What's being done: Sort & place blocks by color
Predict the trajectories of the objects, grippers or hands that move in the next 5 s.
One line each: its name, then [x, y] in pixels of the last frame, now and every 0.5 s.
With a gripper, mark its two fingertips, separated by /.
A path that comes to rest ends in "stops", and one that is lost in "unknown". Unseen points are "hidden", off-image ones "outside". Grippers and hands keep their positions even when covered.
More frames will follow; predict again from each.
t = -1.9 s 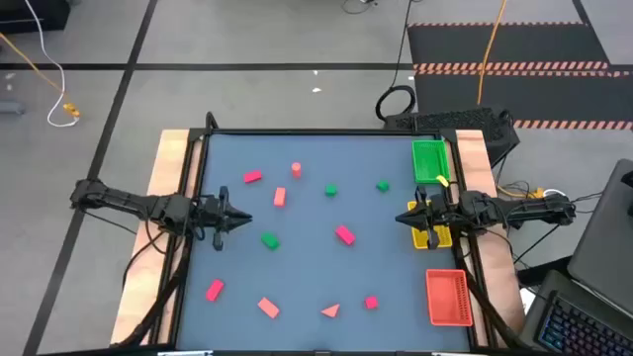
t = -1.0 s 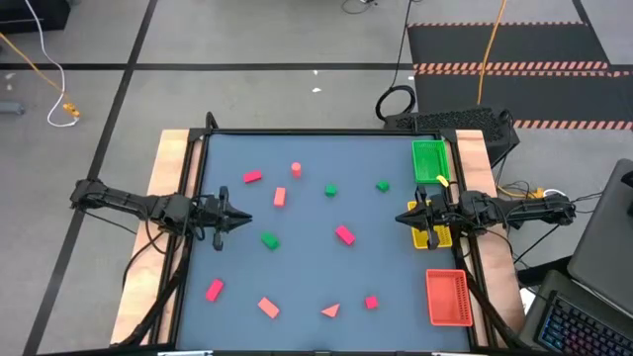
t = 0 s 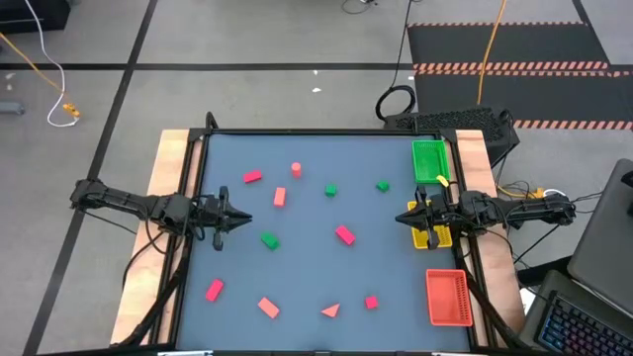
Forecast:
robot's left gripper: [252, 218]/[252, 221] [252, 218]/[252, 221] [252, 218]/[252, 221] [252, 218]/[252, 221] [248, 211]/[248, 214] [248, 198]/[250, 205] [264, 193]/[271, 211] [276, 227]/[272, 247] [273, 230]/[267, 250] [277, 234]/[269, 252] [275, 241]/[271, 248]
robot's right gripper: [395, 221]/[395, 221] [395, 221]/[395, 221] [395, 221]/[395, 221] [398, 217]/[398, 217] [405, 210]/[405, 210] [399, 207]/[399, 207] [399, 203]/[399, 194] [398, 206]/[398, 193] stops

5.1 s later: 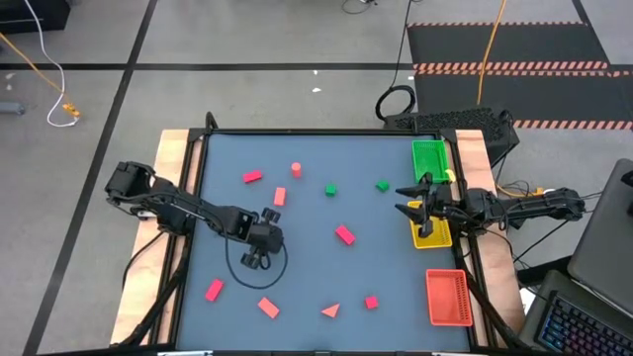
green rectangular block: hidden [313, 222] [332, 204] [332, 195] [333, 195] [329, 189] [329, 191] [327, 191] [331, 191] [368, 192] [402, 199]
robot's left gripper: [276, 238]/[272, 245] [318, 216]/[317, 224] [339, 196]/[340, 206] [332, 189]/[334, 198] [335, 189]/[337, 197] [333, 188]/[334, 194] [333, 193]/[333, 200] [332, 192]/[332, 199] [323, 182]/[325, 191] [308, 170]/[314, 180] [326, 186]/[331, 201]
robot's right gripper: [394, 207]/[395, 194] [397, 202]/[398, 188] [396, 198]/[397, 184] [368, 203]/[371, 187] [356, 197]/[362, 181] [338, 201]/[345, 186] [325, 197]/[334, 183] [327, 195]/[329, 190] [331, 198]/[333, 193] [367, 196]/[370, 190] [399, 202]/[402, 197]

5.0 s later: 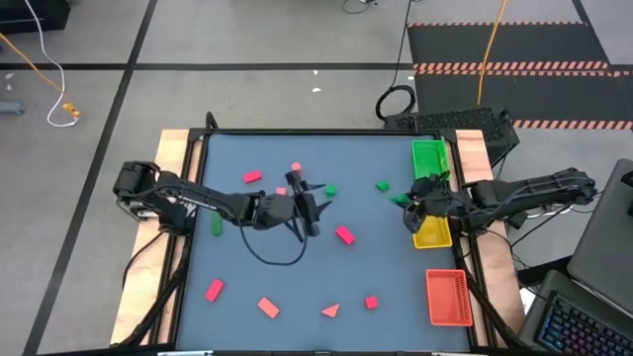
green rectangular block: [402, 199] [417, 205] [420, 219] [422, 231] [422, 231] [422, 231] hidden hidden hidden hidden [422, 231]
red rectangular block: [344, 234] [344, 234] [344, 234] [344, 234] [344, 234] [344, 234] [344, 234] [344, 234] [346, 232] [359, 213] [407, 163]
robot's left gripper: [326, 186]/[331, 201] [322, 188]/[326, 202] [319, 190]/[323, 204] [319, 192]/[323, 206] [330, 218]/[329, 234] [335, 225]/[331, 240] [332, 206]/[331, 221] [321, 193]/[323, 207] stops
robot's right gripper: [399, 202]/[402, 197] [417, 208]/[420, 204] [422, 220]/[426, 213] [411, 223]/[421, 208] [373, 227]/[378, 210] [364, 224]/[369, 205] [350, 237]/[355, 217] [340, 244]/[348, 226] [344, 238]/[349, 229] [356, 216]/[359, 209] [410, 163]/[417, 160]

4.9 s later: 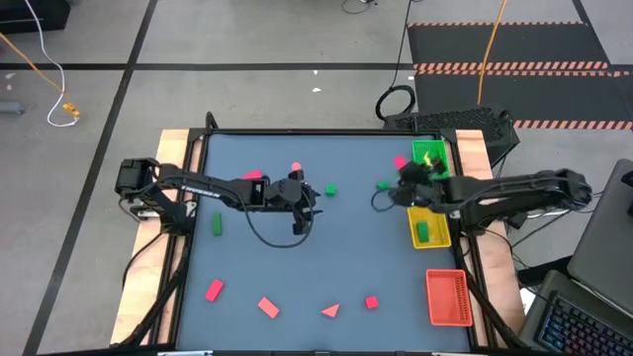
red rectangular block: [403, 165] [423, 152] hidden hidden [399, 225] [416, 276] [432, 294] [447, 298] [446, 304] stops
robot's right gripper: [401, 168]/[408, 164] [422, 157]/[429, 154] [427, 160]/[434, 158] [412, 172]/[418, 169] [401, 237]/[400, 231] [424, 283]/[421, 276] [440, 298]/[437, 292] [453, 301]/[452, 294] [452, 300]/[455, 283] [425, 287]/[420, 267] [385, 231]/[392, 209]

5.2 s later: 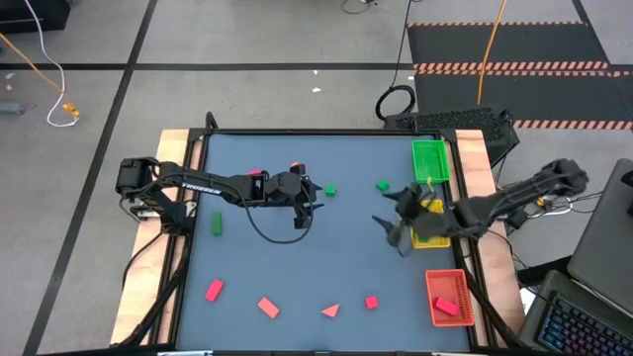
green cube: [383, 186] [383, 186] [383, 186] [387, 189] [399, 197] [409, 204] [417, 210] [417, 217] stops
robot's left gripper: [322, 189]/[323, 204] [322, 189]/[323, 204] [322, 189]/[323, 204] [322, 190]/[323, 204] [321, 190]/[322, 205] [321, 190]/[322, 205] [314, 183]/[317, 197] [294, 161]/[301, 172] [293, 156]/[301, 167] [295, 162]/[301, 173] [289, 159]/[295, 170]
robot's right gripper: [372, 213]/[383, 193] [374, 186]/[385, 172] [376, 191]/[386, 177] [377, 189]/[382, 182] [386, 194]/[389, 189] [409, 206]/[413, 201] [412, 213]/[422, 202] [403, 218]/[415, 204] [384, 211]/[387, 193] [377, 201]/[376, 181] [377, 192]/[380, 173]

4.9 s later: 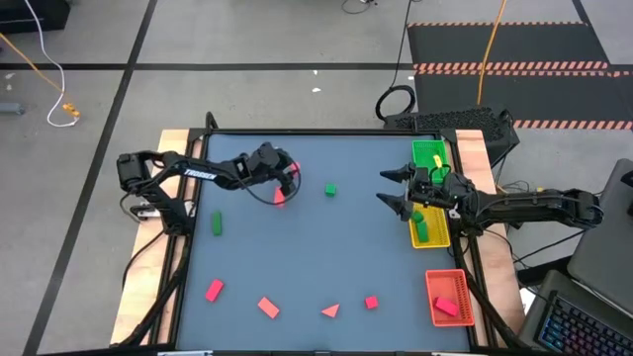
red cylinder: [296, 170] [296, 170] [296, 170] [296, 170] [301, 168] [324, 173] [338, 191] [342, 199] [342, 198] [343, 196] [348, 187]
robot's left gripper: [291, 159]/[297, 170] [291, 160]/[297, 171] [293, 162]/[300, 172] [295, 161]/[302, 171] [300, 163]/[303, 169] [324, 170]/[326, 176] [342, 190]/[343, 198] [345, 195]/[345, 203] [345, 195]/[346, 203] [345, 193]/[346, 203] [333, 178]/[337, 199]
robot's right gripper: [377, 192]/[380, 173] [377, 192]/[380, 173] [377, 192]/[380, 173] [377, 192]/[380, 173] [375, 189]/[380, 171] [366, 192]/[371, 173] [349, 205]/[353, 184] [340, 208]/[344, 187] [341, 206]/[343, 192] [342, 202]/[343, 195] [355, 178]/[359, 172]

